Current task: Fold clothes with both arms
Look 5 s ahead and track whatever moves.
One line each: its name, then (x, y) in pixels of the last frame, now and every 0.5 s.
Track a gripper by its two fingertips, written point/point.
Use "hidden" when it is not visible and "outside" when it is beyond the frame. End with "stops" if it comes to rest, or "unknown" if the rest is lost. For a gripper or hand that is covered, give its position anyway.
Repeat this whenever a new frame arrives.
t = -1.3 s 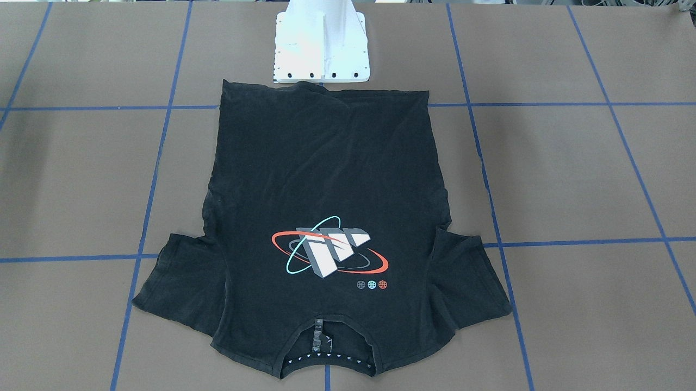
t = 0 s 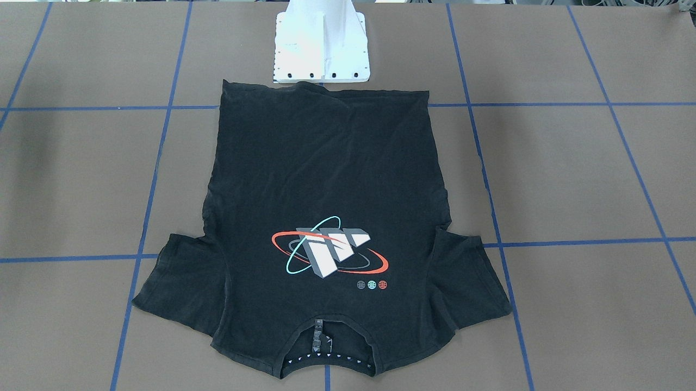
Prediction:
robot's right gripper: outside (26, 218)/outside (110, 267)/(63, 280) (140, 283)/(96, 295) (148, 293)/(108, 306) (152, 293)/(116, 305) (151, 295)/(120, 304) (143, 299)/(128, 303) (141, 304)/(141, 304) (194, 271)/(194, 271) (260, 262)/(260, 262)

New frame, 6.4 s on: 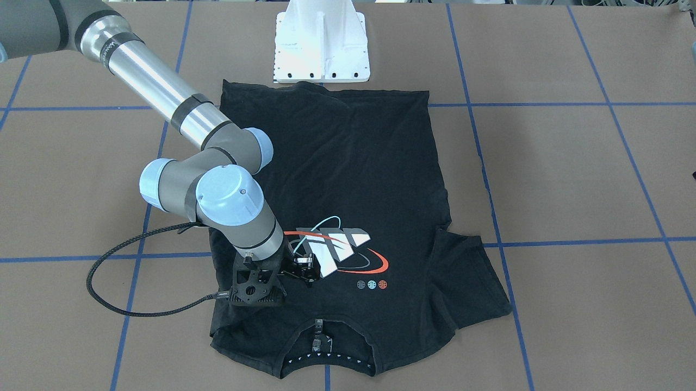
robot's left gripper: outside (627, 241)/(584, 228) (562, 295)/(524, 279) (533, 313)/(502, 298) (522, 316)/(495, 303) (515, 314)/(493, 304) (513, 313)/(494, 304) (509, 312)/(506, 310) (514, 288)/(513, 288) (439, 277)/(439, 277) (407, 299)/(407, 299)
robot's right gripper: (306, 285)/(272, 285) (270, 250)/(231, 252) (230, 220)/(193, 224) (207, 216)/(170, 218) stops

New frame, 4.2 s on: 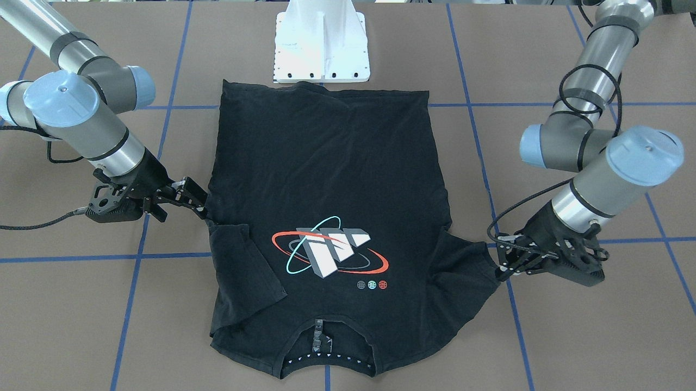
robot's left gripper: (497, 279)/(497, 279) (416, 286)/(415, 286) (408, 301)/(407, 301) (416, 293)/(380, 289) (444, 232)/(403, 223) (449, 219)/(410, 210) stops
robot's right gripper: (204, 217)/(167, 220) (204, 217)/(166, 220) (204, 218)/(167, 221) (214, 217)/(178, 218) (256, 167)/(225, 160) (250, 102)/(222, 93) (240, 92)/(218, 84) (238, 93)/(217, 85) (238, 90)/(220, 84) stops

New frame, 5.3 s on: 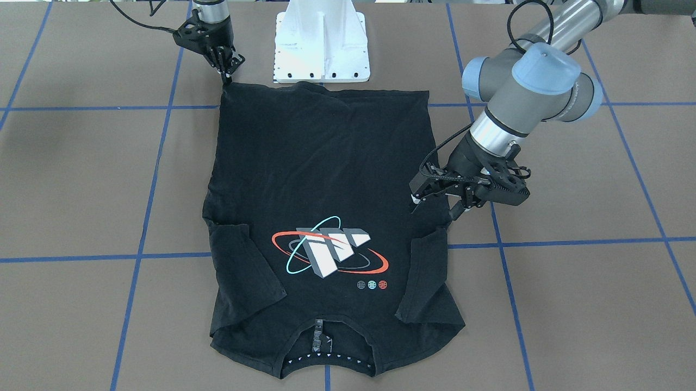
black printed T-shirt: (331, 226) (329, 223) (328, 221) (327, 219) (326, 218) (326, 218) (326, 218) (326, 218) (326, 218) (325, 213) (324, 211)
robot's left gripper: (449, 219)/(412, 213) (446, 212)/(410, 207) (448, 146)/(417, 144) (428, 94)/(401, 97) (420, 76)/(397, 82) (423, 82)/(403, 88) (432, 89)/(413, 95) (432, 91)/(415, 97) (425, 97)/(424, 97) (428, 88)/(428, 88) (421, 66)/(421, 66)
robot's right gripper: (228, 85)/(228, 85) (230, 80)/(230, 80) (230, 70)/(229, 70) (231, 66)/(230, 66) (231, 64)/(231, 64) (231, 64)/(231, 64) (232, 63)/(231, 63) (231, 63)/(231, 63) (231, 63)/(231, 63) (229, 60)/(228, 60) (219, 47)/(218, 47)

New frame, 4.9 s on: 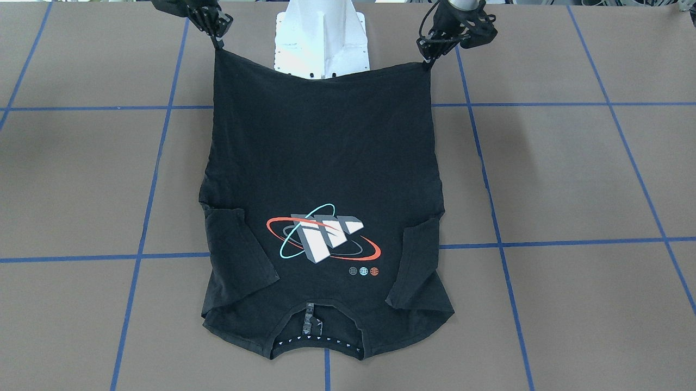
black printed T-shirt: (324, 210) (324, 216) (325, 228) (326, 249) (328, 264) (331, 268) (333, 273) stops
robot's left gripper: (423, 72)/(423, 72) (416, 82)/(416, 82) (436, 145)/(435, 145) (477, 194)/(476, 194) (480, 261)/(480, 261) (483, 307)/(482, 307) (495, 313)/(479, 319) (498, 312)/(478, 320) (502, 313)/(482, 321) (507, 316)/(487, 324) (511, 316)/(491, 324)
robot's right gripper: (221, 50)/(220, 50) (213, 57)/(212, 57) (204, 111)/(203, 110) (173, 188)/(172, 188) (177, 261)/(176, 261) (183, 300)/(182, 299) (206, 324)/(190, 313) (230, 279)/(208, 262) (234, 212)/(212, 197) (236, 207)/(214, 192) (245, 217)/(222, 204)

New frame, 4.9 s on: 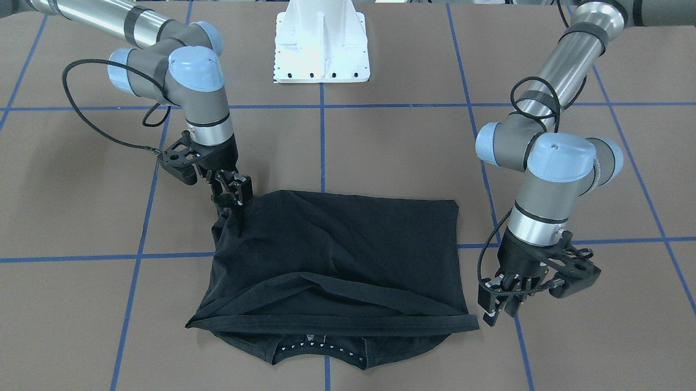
robot's right gripper: (244, 214)/(222, 201) (241, 221)/(217, 210) (237, 222)/(213, 212) (219, 215)/(219, 215) (200, 207)/(200, 207) (213, 200)/(212, 200) (241, 191)/(214, 187) (242, 191)/(210, 190) (232, 199)/(201, 201) (231, 205)/(203, 207) (224, 211)/(219, 211)

